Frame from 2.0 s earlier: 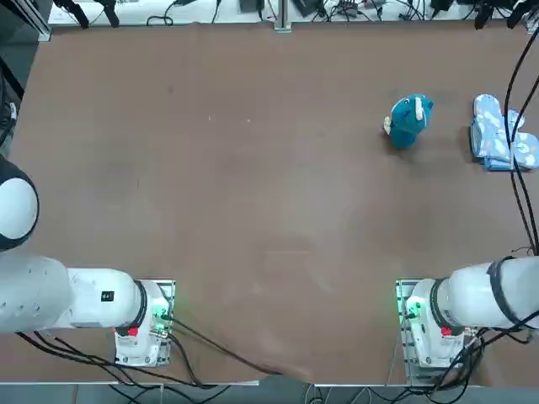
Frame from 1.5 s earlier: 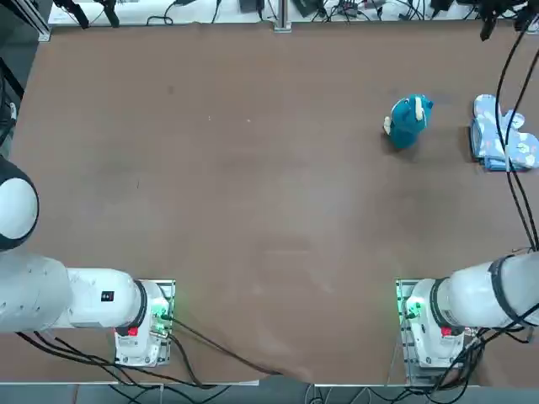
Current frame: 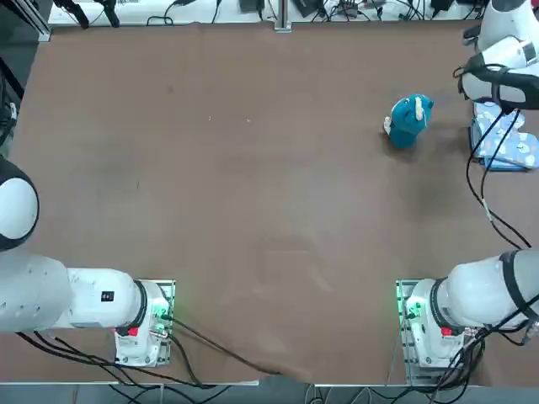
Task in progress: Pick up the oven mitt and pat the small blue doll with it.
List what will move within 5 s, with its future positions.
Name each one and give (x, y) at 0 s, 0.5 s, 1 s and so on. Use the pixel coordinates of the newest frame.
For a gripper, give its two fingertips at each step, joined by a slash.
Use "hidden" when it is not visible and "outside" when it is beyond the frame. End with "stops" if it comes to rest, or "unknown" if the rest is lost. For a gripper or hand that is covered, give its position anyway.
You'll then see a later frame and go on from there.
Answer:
right gripper: (468, 99)/(490, 86) (471, 110)/(492, 96) (472, 118)/(492, 103) (473, 128)/(491, 113) (474, 139)/(491, 122) (475, 150)/(491, 131) (478, 152)/(490, 136) (480, 149)/(487, 140) (482, 146)/(485, 142) (482, 145)/(485, 141) (487, 136)/(490, 132)

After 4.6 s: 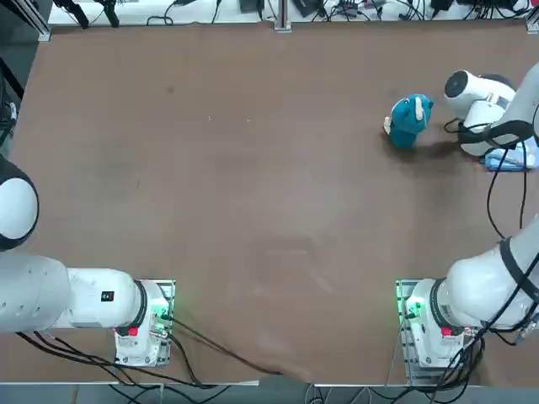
light blue patterned oven mitt: (505, 142) (508, 136) (509, 127) (507, 111) (498, 100) (485, 93) (455, 87) (450, 66) (472, 64) (465, 73) (443, 76)
right gripper: (482, 145)/(485, 141) (489, 132)/(492, 128) (498, 113)/(502, 110) (510, 84)/(514, 82) (510, 67)/(515, 66) (499, 62)/(504, 64) (466, 59)/(471, 61) (461, 39)/(466, 41) (477, 37)/(482, 38) (472, 44)/(477, 45) (454, 46)/(459, 47)

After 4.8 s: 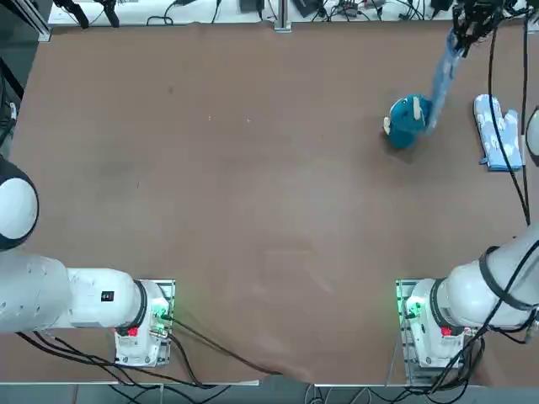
light blue patterned oven mitt: (444, 78) (442, 73) (458, 81) (458, 86) (439, 82) (456, 78) (475, 84) (507, 90) (530, 101) (537, 103) (536, 125)
right gripper: (456, 49)/(461, 50) (452, 43)/(457, 44) (464, 50)/(469, 50) (463, 54)/(468, 55) (443, 52)/(448, 53) (462, 46)/(467, 47) (482, 50)/(487, 51) (514, 55)/(519, 55) (531, 64)/(536, 62) (534, 91)/(537, 88) (525, 107)/(529, 104)

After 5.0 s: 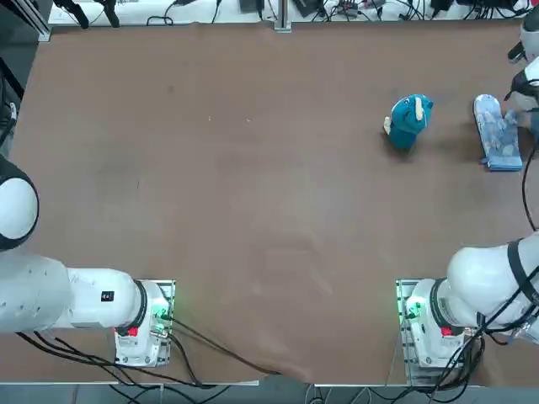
light blue patterned oven mitt: (536, 125) (522, 128) (516, 129) (510, 130) (506, 130) stops
right gripper: (525, 107)/(529, 104) (500, 120)/(504, 117) (491, 125)/(498, 118) (482, 130)/(492, 120) (472, 121)/(487, 108) (462, 98)/(483, 83) (459, 68)/(487, 56) (458, 39)/(488, 34) (461, 19)/(492, 19) (465, 13)/(496, 13) (466, 13)/(497, 13)

